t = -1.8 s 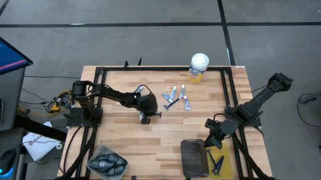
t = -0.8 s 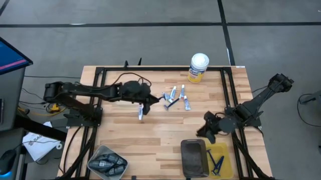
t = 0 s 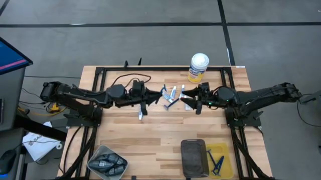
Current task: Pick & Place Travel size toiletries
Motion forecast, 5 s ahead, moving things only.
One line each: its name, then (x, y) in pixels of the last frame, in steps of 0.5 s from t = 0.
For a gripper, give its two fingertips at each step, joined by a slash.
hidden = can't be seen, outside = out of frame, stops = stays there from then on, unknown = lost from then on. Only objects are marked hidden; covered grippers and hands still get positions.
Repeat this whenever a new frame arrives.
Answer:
blue disposable razor: (160, 94) (164, 93) (164, 94) (164, 93) (169, 92) (191, 98) (208, 129) hidden hidden hidden hidden
robot's left gripper: (162, 93)/(162, 94) (165, 92)/(165, 92) (165, 95)/(165, 96) (165, 95)/(165, 95) (165, 93)/(165, 97) (165, 95)/(166, 102) (165, 95)/(166, 101) (164, 90)/(166, 95) (164, 86)/(166, 92) (163, 92)/(166, 98) (169, 103)/(172, 110)
robot's right gripper: (180, 100)/(181, 93) (162, 107)/(163, 99) (156, 103)/(158, 96) (157, 100)/(157, 100) (161, 96)/(161, 96) (190, 104)/(190, 103) (210, 143)/(210, 143) (219, 165)/(219, 164) (220, 166)/(222, 165) (220, 165)/(226, 162) (222, 163)/(228, 160)

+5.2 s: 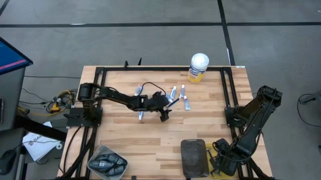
robot's left gripper: (169, 102)/(172, 110) (165, 105)/(168, 112) (167, 99)/(171, 106) (171, 100)/(176, 107) (164, 104)/(168, 111) (171, 102)/(174, 110) (170, 105)/(172, 111) (168, 107)/(169, 111) (168, 110)/(168, 111) (171, 106)/(171, 106) (166, 99)/(166, 99)
robot's right gripper: (221, 163)/(226, 160) (219, 162)/(223, 160) (216, 158)/(220, 157) (216, 158)/(220, 157) (215, 159)/(219, 157) (214, 157)/(217, 155) (213, 157)/(217, 155) (213, 157)/(217, 155) (212, 157)/(216, 155) (200, 144)/(203, 142) (185, 119)/(189, 114)

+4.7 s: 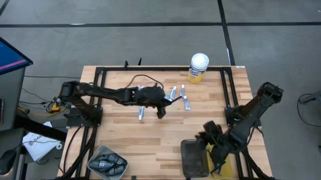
blue disposable razor: (174, 101) (168, 100) (164, 99) (164, 97) (164, 96) (167, 92) (186, 96) (206, 134) (214, 157) (215, 160) (217, 163)
robot's left gripper: (171, 103)/(171, 103) (163, 99)/(163, 100) (163, 100)/(163, 101) (163, 100)/(164, 100) (164, 99)/(164, 99) (163, 97)/(164, 101) (163, 99)/(164, 105) (162, 100)/(163, 105) (162, 100)/(163, 106) (161, 99)/(162, 106) (149, 98)/(153, 103)
robot's right gripper: (195, 135)/(198, 133) (177, 108)/(181, 101) (165, 102)/(167, 95) (162, 97)/(164, 91) (162, 92)/(162, 91) (164, 88)/(164, 87) (186, 85)/(186, 85) (202, 132)/(203, 131) (218, 156)/(218, 156) (220, 162)/(222, 161) (215, 154)/(222, 149)

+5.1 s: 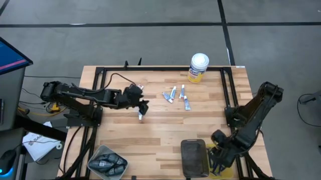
small toothpaste tube: (141, 112) hidden hidden hidden hidden hidden hidden (154, 103) (154, 101) (158, 101) (159, 101)
robot's left gripper: (144, 96)/(150, 101) (139, 106)/(145, 110) (138, 113)/(144, 117) (136, 114)/(142, 118) (137, 115)/(143, 118) (138, 116)/(141, 118) (140, 118)/(142, 119) (151, 108)/(152, 109) (152, 107)/(153, 108) (158, 106)/(159, 107) (158, 106)/(159, 107)
robot's right gripper: (215, 153)/(221, 148) (211, 148)/(218, 145) (207, 145)/(214, 141) (205, 143)/(212, 138) (205, 142)/(211, 138) (204, 142)/(211, 138) (197, 133)/(204, 129) (171, 115)/(176, 110) (162, 95)/(166, 93) stops

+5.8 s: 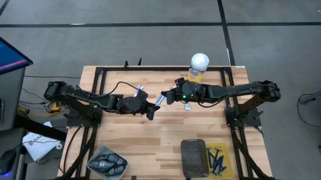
small toothpaste tube: (160, 100) (164, 98) (169, 96) (177, 108) (191, 141) (196, 161) stops
robot's left gripper: (158, 106)/(160, 107) (158, 107)/(161, 109) (157, 108)/(161, 112) (158, 108)/(161, 113) (158, 109)/(161, 114) (158, 105)/(161, 110) (153, 98)/(157, 104) (144, 93)/(150, 99) (140, 84)/(147, 88) (139, 90)/(146, 93) (132, 92)/(140, 96)
robot's right gripper: (162, 93)/(162, 93) (162, 91)/(162, 91) (167, 85)/(167, 85) (177, 98)/(177, 98) (189, 131)/(189, 131) (194, 150)/(194, 150) (193, 155)/(196, 152) (191, 148)/(195, 144) (198, 121)/(202, 118) (198, 111)/(202, 107) (198, 111)/(202, 107)

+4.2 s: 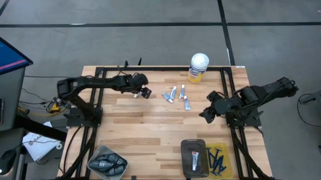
small toothpaste tube: (138, 91) (138, 91) (138, 91) (138, 91) (138, 91) (138, 90) (141, 90) (144, 89) (151, 99) (153, 106) (154, 106)
robot's left gripper: (140, 86)/(146, 90) (136, 90)/(143, 94) (133, 92)/(140, 96) (131, 95)/(138, 99) (133, 94)/(138, 97) (135, 96)/(137, 96) (137, 96)/(139, 97) (141, 95)/(142, 95) (148, 104)/(149, 105) (150, 112)/(150, 113) (153, 112)/(153, 113)
robot's right gripper: (199, 115)/(203, 111) (198, 111)/(202, 107) (198, 110)/(202, 107) (198, 110)/(202, 107) (197, 110)/(201, 107) (197, 111)/(201, 107) (197, 111)/(201, 107) (196, 110)/(199, 106) (192, 109)/(196, 106) (188, 109)/(191, 106) (197, 109)/(198, 106)

